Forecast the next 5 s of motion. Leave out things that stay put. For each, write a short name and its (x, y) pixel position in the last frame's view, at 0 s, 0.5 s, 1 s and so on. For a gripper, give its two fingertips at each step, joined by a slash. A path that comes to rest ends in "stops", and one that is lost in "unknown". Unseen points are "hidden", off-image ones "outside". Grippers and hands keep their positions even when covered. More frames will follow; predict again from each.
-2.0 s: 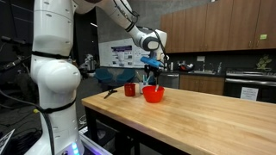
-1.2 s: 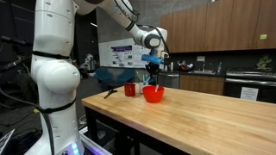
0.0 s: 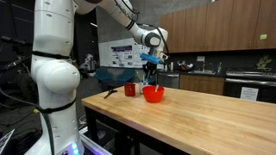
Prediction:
grey marker with blue cap: (145, 84) (145, 81) (147, 75) (156, 70) (160, 72) (158, 81) (158, 86) stops
gripper: (148, 80)/(145, 78) (147, 77)/(146, 77) (149, 70)/(148, 70) (158, 63)/(157, 63) (163, 64)/(162, 64) (160, 74)/(159, 73) (160, 81)/(159, 80) (162, 81)/(156, 78) (160, 78)/(150, 74) (155, 78)/(145, 74) (152, 82)/(143, 78)

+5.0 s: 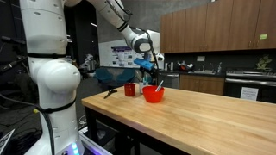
grey marker with dark cap: (141, 84) (141, 84) (141, 84) (141, 84) (141, 84) (142, 85) (142, 85) (142, 85) (142, 84) (144, 79) (146, 73)
gripper: (152, 82)/(143, 78) (149, 81)/(141, 76) (146, 81)/(138, 77) (144, 83)/(135, 78) (147, 81)/(138, 78) (145, 83)/(139, 81) (143, 83)/(140, 82) (145, 82)/(137, 80) (144, 81)/(139, 80) (143, 79)/(141, 79) (146, 71)/(144, 70)

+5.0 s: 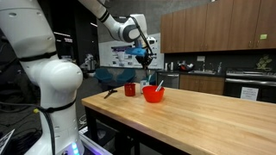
grey marker with dark cap: (146, 73) (149, 71) (150, 72) (150, 80) (151, 87) (152, 93) hidden hidden hidden hidden hidden
gripper: (146, 71)/(144, 70) (149, 66)/(146, 65) (151, 67)/(149, 66) (151, 76)/(148, 75) (152, 83)/(150, 82) (158, 83)/(150, 80) (156, 80)/(145, 76) (153, 77)/(143, 74) (156, 78)/(147, 74) (158, 80)/(149, 77) (153, 82)/(149, 80)

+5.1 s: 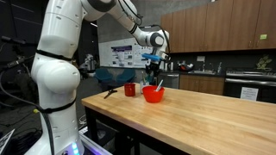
white marker with green cap: (146, 83) (146, 83) (146, 83) (146, 83) (146, 83) (146, 83) (146, 83) (147, 83) (147, 82) (148, 82) (149, 78)
gripper: (152, 82)/(148, 80) (152, 81)/(144, 78) (151, 82)/(145, 79) (148, 81)/(147, 81) (148, 80)/(147, 80) (152, 80)/(145, 78) (155, 79)/(145, 76) (156, 79)/(147, 76) (153, 79)/(149, 78) (152, 79)/(150, 78) (151, 75)/(150, 75)

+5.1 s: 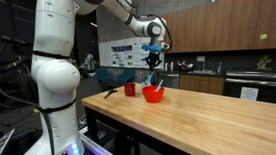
white marker with green cap: (149, 77) (153, 70) (159, 69) (160, 75) (160, 78) (160, 78) (159, 76) (156, 76) (157, 80) (157, 84) (158, 87)
gripper: (151, 73)/(150, 72) (154, 63)/(153, 63) (162, 61)/(161, 61) (162, 67)/(161, 67) (161, 71)/(160, 71) (161, 71)/(160, 71) (161, 68)/(159, 68) (158, 68)/(156, 68) (156, 71)/(155, 71) (157, 76)/(155, 76) (160, 76)/(152, 76)

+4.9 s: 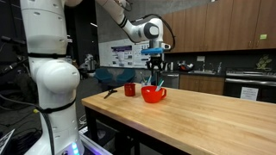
grey marker with red cap: (148, 82) (148, 82) (148, 82) (148, 82) (148, 82) (150, 79) (152, 76) (154, 72) (158, 68) (156, 72) (154, 76)
gripper: (159, 77)/(153, 77) (159, 74)/(148, 73) (155, 74)/(145, 73) (155, 75)/(145, 74) (154, 77)/(148, 76) (152, 76)/(151, 76) (153, 73)/(151, 73) (156, 65)/(155, 65) (160, 59)/(159, 59) (159, 63)/(158, 63) (159, 67)/(158, 67)

